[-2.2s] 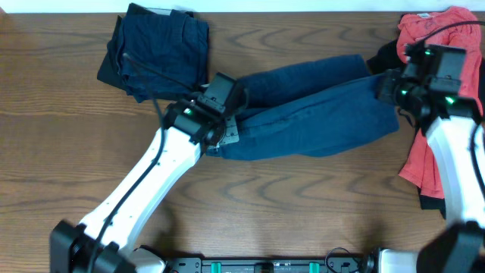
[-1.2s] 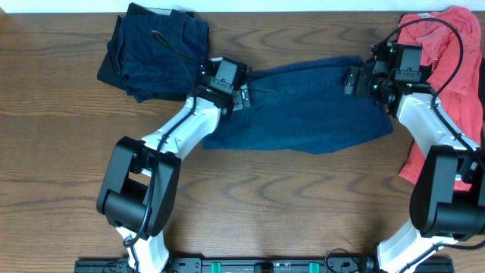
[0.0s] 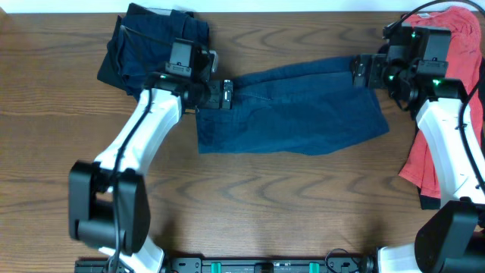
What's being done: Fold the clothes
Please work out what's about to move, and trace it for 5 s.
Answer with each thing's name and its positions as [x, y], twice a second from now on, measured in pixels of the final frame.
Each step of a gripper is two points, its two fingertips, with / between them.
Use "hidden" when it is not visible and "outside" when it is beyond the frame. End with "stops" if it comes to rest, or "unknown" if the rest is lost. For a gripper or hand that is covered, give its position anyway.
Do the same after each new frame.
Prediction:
blue shorts: [296, 110] [296, 110] [296, 110] [297, 110] [301, 110] [289, 113] [273, 119] [268, 116] [277, 113] [288, 110] [299, 108]
robot's left gripper: [198, 92]/[230, 96] [194, 113]/[225, 123] [187, 119]/[217, 125] [198, 123]/[224, 126] [220, 134]/[221, 134] [208, 122]/[208, 123] [184, 135]/[184, 135] [188, 112]/[189, 112] [186, 110]/[187, 110] [207, 85]/[207, 85] [301, 90]/[302, 90]
robot's right gripper: [350, 65]/[384, 65] [325, 84]/[355, 81] [326, 84]/[359, 81] [327, 85]/[360, 82] [331, 84]/[359, 83] [334, 93]/[334, 93] [334, 81]/[334, 81] [322, 99]/[322, 99] [334, 108]/[334, 108] [329, 106]/[329, 106] [329, 106]/[329, 106]

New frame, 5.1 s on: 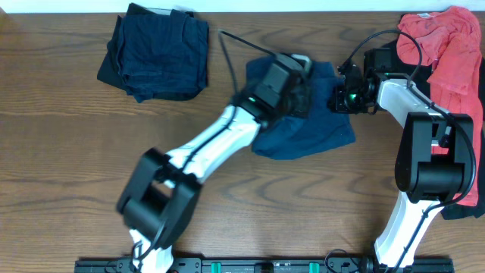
blue shorts: [300, 108] [302, 109] [303, 110] [303, 111] [303, 111] [303, 111] [303, 111] [302, 109] [291, 96] [273, 86] [273, 86]
robot's left gripper: [307, 93]/[308, 93] [326, 90]/[327, 90] [321, 83]/[353, 93] [267, 75]/[300, 79] [246, 84]/[279, 90] [245, 86]/[278, 93] [263, 95]/[295, 107] [267, 117]/[295, 131] [237, 89]/[265, 106] [263, 68]/[288, 92] [290, 100]/[304, 131]
robot's right gripper: [329, 106]/[329, 106] [328, 106]/[328, 106] [330, 108]/[330, 108] [350, 87]/[356, 89] [325, 109]/[338, 110] [347, 115]/[363, 117] [361, 64]/[381, 68] [371, 61]/[391, 66] stops

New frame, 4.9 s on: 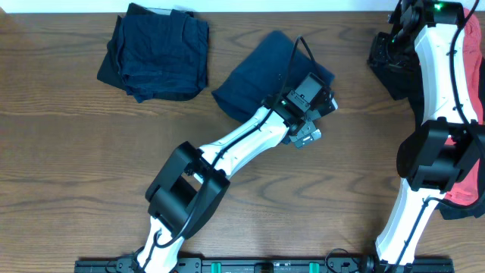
blue shorts: [273, 86] [273, 87] [273, 88] [274, 90] [275, 94] [275, 97] [275, 98] [275, 99] [275, 99] [276, 99] [278, 53]
robot's left gripper: [290, 99]/[305, 130] [285, 111]/[296, 139] [282, 120]/[282, 121] [280, 116]/[286, 129] [281, 123]/[288, 140] [281, 131]/[289, 150] [281, 125]/[294, 156] [277, 128]/[290, 159] [276, 127]/[289, 156] [282, 132]/[283, 133] [270, 75]/[271, 76]

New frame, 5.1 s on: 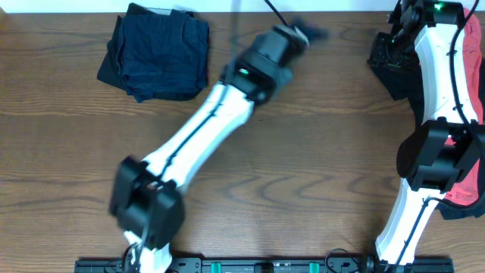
blue shorts: [279, 44] [216, 11] [127, 4] [90, 5] [136, 18] [149, 45] [152, 49] [155, 48] [161, 52] stops
robot's left gripper: [265, 53]/[266, 54] outside outside outside [144, 13]/[145, 13] [170, 38]/[179, 43] [196, 21]/[229, 42] outside [154, 38]/[185, 33] [161, 13]/[197, 8] outside
robot's right gripper: [371, 62]/[390, 67] [371, 62]/[390, 67] [370, 61]/[391, 66] [367, 61]/[389, 67] [367, 60]/[389, 65] [367, 59]/[389, 64] [367, 58]/[389, 63] [366, 57]/[390, 62] [366, 60]/[390, 64] [364, 44]/[395, 47] [380, 20]/[429, 23]

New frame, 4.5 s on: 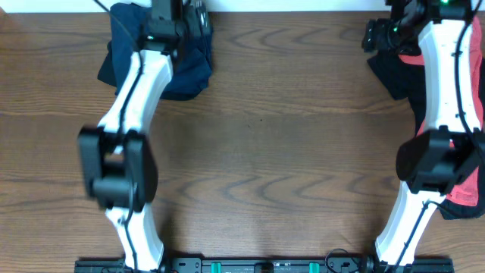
robot's left gripper: [161, 13]/[197, 8] outside outside outside outside outside outside outside outside outside [141, 18]/[183, 17]
robot's right gripper: [364, 44]/[395, 47] [380, 20]/[429, 23] [379, 22]/[426, 28] [380, 8]/[429, 12] [380, 64]/[426, 69] [363, 140]/[399, 148] [367, 144]/[403, 152] [379, 146]/[417, 158] stops

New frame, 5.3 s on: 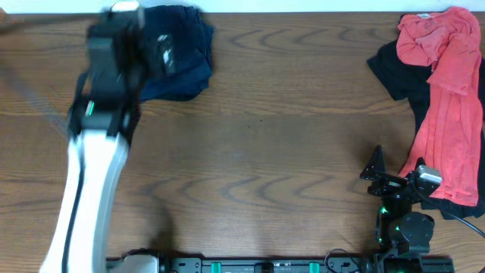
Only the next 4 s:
robot's left gripper: [113, 48]/[159, 45] [101, 128]/[146, 120] [108, 155]/[149, 145] [115, 159]/[155, 151] stops

